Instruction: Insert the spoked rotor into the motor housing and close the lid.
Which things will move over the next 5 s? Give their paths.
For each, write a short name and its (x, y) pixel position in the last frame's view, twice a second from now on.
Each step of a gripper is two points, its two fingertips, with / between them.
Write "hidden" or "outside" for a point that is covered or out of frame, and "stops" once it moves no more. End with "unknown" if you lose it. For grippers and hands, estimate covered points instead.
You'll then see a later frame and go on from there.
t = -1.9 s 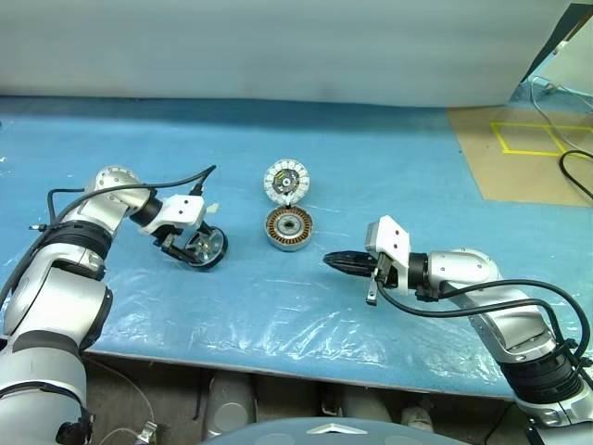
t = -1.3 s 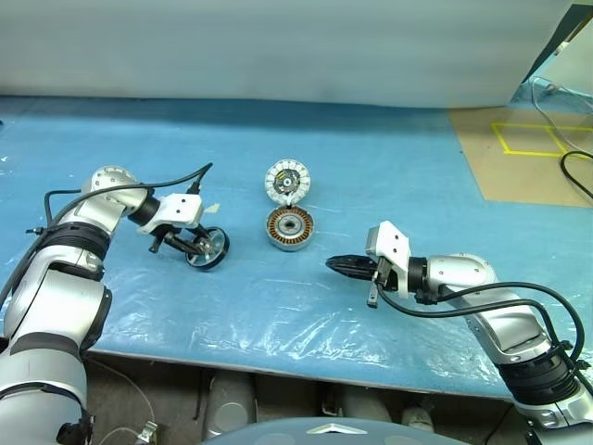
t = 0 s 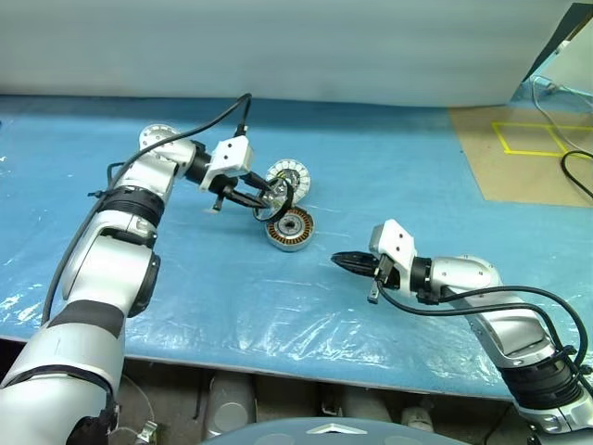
spoked rotor: (273, 199) (283, 209) (285, 212) (289, 214) (291, 216) (296, 223) (291, 224) (286, 225) stops
left gripper: (272, 189)/(269, 207) (283, 197)/(279, 215) (285, 201)/(281, 218) (288, 203)/(284, 220) (290, 206)/(285, 224) (290, 196)/(284, 222) (260, 208)/(263, 239) (246, 218)/(256, 246) (242, 221)/(258, 245) (242, 217)/(258, 239) (236, 198)/(253, 216)
right gripper: (332, 256)/(331, 260) (338, 261)/(337, 265) (340, 265)/(339, 269) (343, 269)/(341, 272) (346, 271)/(344, 275) (347, 272)/(345, 275) (332, 233)/(331, 236) (300, 213)/(299, 216) (272, 209)/(270, 212) (270, 216)/(268, 219) (278, 212)/(276, 215)

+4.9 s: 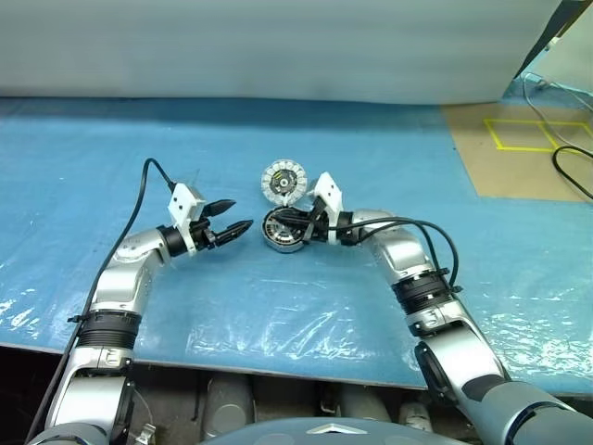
spoked rotor: (284, 226) (287, 226) (290, 225) (289, 225) (289, 225) (286, 225) (284, 224) (285, 222) (288, 237) (288, 253) (289, 255)
round motor housing: (285, 230) (287, 230) (290, 229) (289, 229) (289, 229) (286, 228) (284, 228) (285, 225) (288, 240) (288, 256) (289, 258)
round silver motor lid: (284, 182) (286, 182) (288, 182) (288, 181) (288, 181) (285, 180) (283, 180) (289, 177) (289, 191) (285, 205) (285, 206)
left gripper: (236, 201)/(253, 221) (236, 183)/(253, 197) (238, 171)/(258, 181) (245, 188)/(262, 204) (248, 196)/(264, 215) (246, 198)/(262, 217) stops
right gripper: (274, 215)/(272, 218) (293, 201)/(292, 204) (312, 222)/(310, 224) (298, 228)/(300, 233) (291, 231)/(295, 238) (292, 231)/(299, 244) (293, 233)/(302, 252) (293, 227)/(299, 245) (299, 238)/(303, 256) (301, 253)/(307, 273) (284, 230)/(296, 249)

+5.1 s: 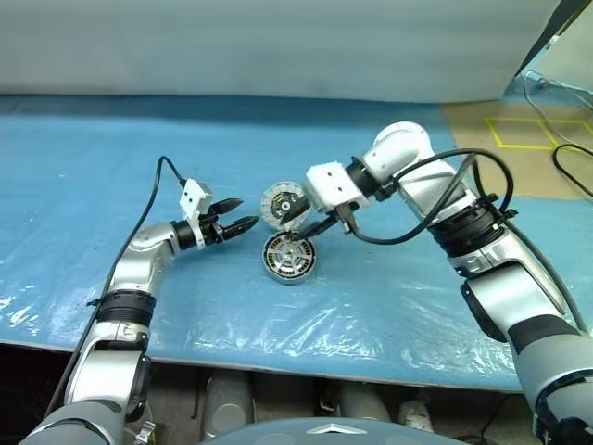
round silver motor lid: (285, 206) (291, 206) (292, 206) (302, 209) (309, 212) (305, 249) (302, 259) (299, 258) (297, 257) stops
left gripper: (244, 200)/(260, 218) (241, 193)/(249, 199) (267, 182)/(273, 184) (285, 186)/(291, 189) (301, 189)/(306, 192) (313, 221)/(317, 226) (306, 227)/(310, 232) (279, 234)/(281, 238) (253, 253)/(256, 256) (246, 248)/(249, 251) (245, 257)/(247, 260)
right gripper: (280, 223)/(293, 242) (314, 210)/(312, 226) (336, 211)/(330, 224) (352, 222)/(345, 235) (354, 223)/(346, 237) (354, 223)/(347, 237) (346, 222)/(340, 236) (333, 222)/(327, 245) (317, 227)/(311, 263) (298, 235)/(297, 273) (293, 237)/(293, 272)

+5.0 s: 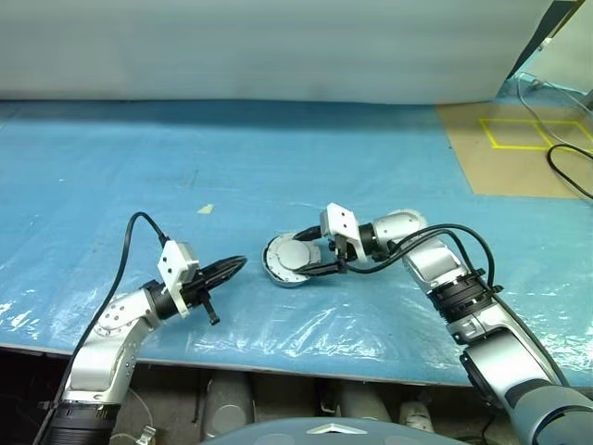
left gripper: (245, 257)/(247, 260) (247, 259)/(250, 261) (248, 272)/(250, 275) (241, 280)/(243, 283) (252, 268)/(254, 272) (254, 269)/(256, 273) (253, 277)/(256, 281) (249, 272)/(252, 274) (268, 249)/(270, 252) (277, 248)/(279, 251) (279, 249)/(281, 251)
right gripper: (293, 237)/(293, 272) (290, 235)/(291, 269) (283, 231)/(284, 265) (280, 235)/(281, 268) (286, 233)/(288, 266) (289, 234)/(291, 267) (285, 234)/(286, 267) (284, 235)/(285, 268) (287, 235)/(286, 267) (294, 235)/(292, 266) (308, 241)/(307, 264)

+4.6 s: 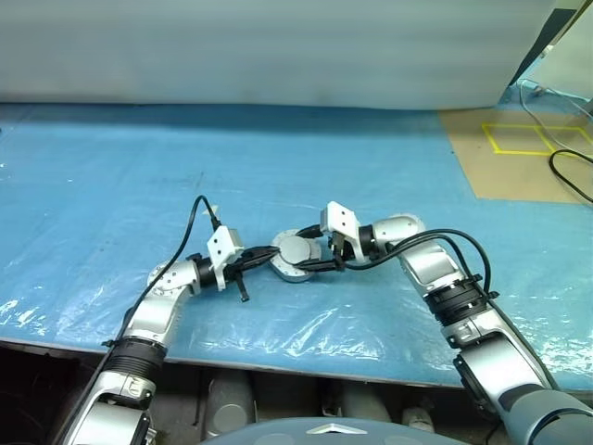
round motor housing: (296, 257) (297, 258) (298, 259) (298, 260) (298, 260) (298, 260) (291, 256) (287, 230) (284, 208) (281, 200) (278, 201)
round silver motor lid: (296, 253) (297, 254) (298, 255) (298, 256) (298, 256) (297, 256) (290, 254) (286, 228) (284, 205) (281, 197) (278, 198)
left gripper: (278, 248)/(280, 250) (279, 249)/(281, 252) (280, 250)/(282, 253) (281, 251)/(283, 254) (282, 252)/(283, 255) (279, 251)/(281, 254) (279, 241)/(281, 244) (252, 229)/(251, 234) (245, 226)/(241, 236) (267, 221)/(261, 235) (288, 193)/(281, 209)
right gripper: (295, 235)/(293, 266) (311, 243)/(311, 264) (327, 251)/(329, 261) (335, 258)/(338, 260) (308, 257)/(314, 262) (309, 256)/(314, 262) (306, 252)/(310, 258) (304, 228)/(309, 236) (304, 205)/(310, 215) (301, 196)/(307, 206) (298, 196)/(304, 207)

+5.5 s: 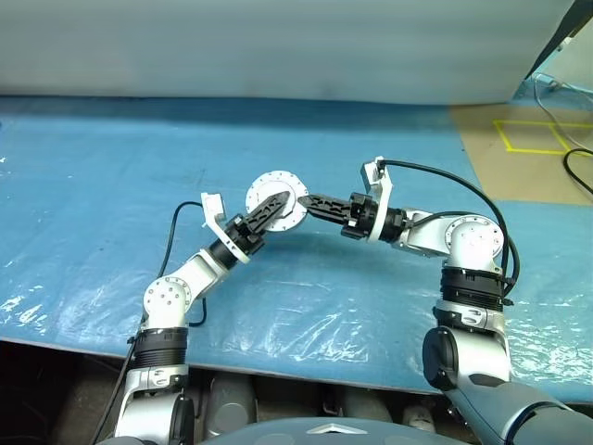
round motor housing: (278, 203) (276, 201) (274, 198) (259, 195) (196, 184) (168, 201) (130, 212) (105, 219) (145, 211) (204, 212) (212, 216)
round silver motor lid: (277, 200) (276, 198) (274, 195) (258, 192) (194, 182) (166, 198) (128, 210) (102, 217) (143, 210) (205, 216) (212, 222)
left gripper: (289, 191)/(283, 208) (286, 187)/(280, 203) (282, 184)/(278, 198) (265, 179)/(262, 193) (201, 171)/(202, 183) (179, 188)/(181, 199) (146, 200)/(148, 210) (122, 206)/(124, 216) (141, 194)/(143, 204) (134, 181)/(134, 192) (158, 178)/(155, 190)
right gripper: (297, 198)/(303, 209) (297, 199)/(303, 209) (297, 200)/(302, 209) (299, 200)/(304, 208) (308, 199)/(313, 206) (319, 204)/(323, 210) (328, 207)/(332, 212) (326, 212)/(330, 218) (324, 221)/(328, 226) stops

